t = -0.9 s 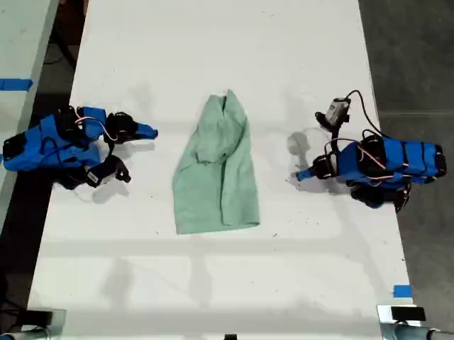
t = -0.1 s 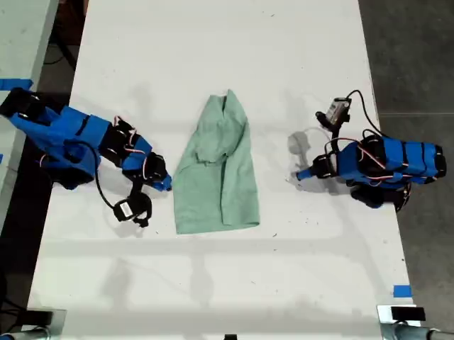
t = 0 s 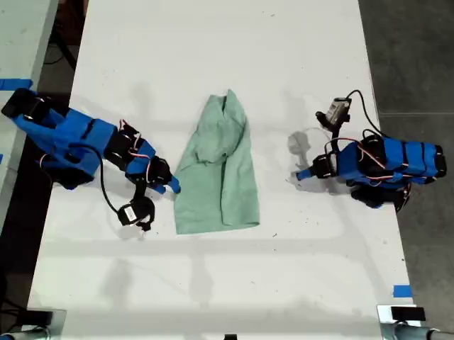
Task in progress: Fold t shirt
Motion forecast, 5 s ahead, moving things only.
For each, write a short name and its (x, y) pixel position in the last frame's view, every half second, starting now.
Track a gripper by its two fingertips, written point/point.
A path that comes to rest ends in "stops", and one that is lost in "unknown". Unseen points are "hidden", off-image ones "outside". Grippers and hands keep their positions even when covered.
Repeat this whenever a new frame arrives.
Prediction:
green t-shirt: (216, 170) (216, 170) (205, 171) stops
robot's left gripper: (169, 192)/(175, 191) (172, 200)/(185, 200) (165, 196)/(166, 196) (158, 189)/(159, 189) (194, 196)/(194, 196) (211, 206)/(223, 207) (198, 190)/(208, 191) (160, 168)/(163, 167) (159, 159)/(161, 159) (155, 142)/(155, 142) (156, 143)/(156, 143)

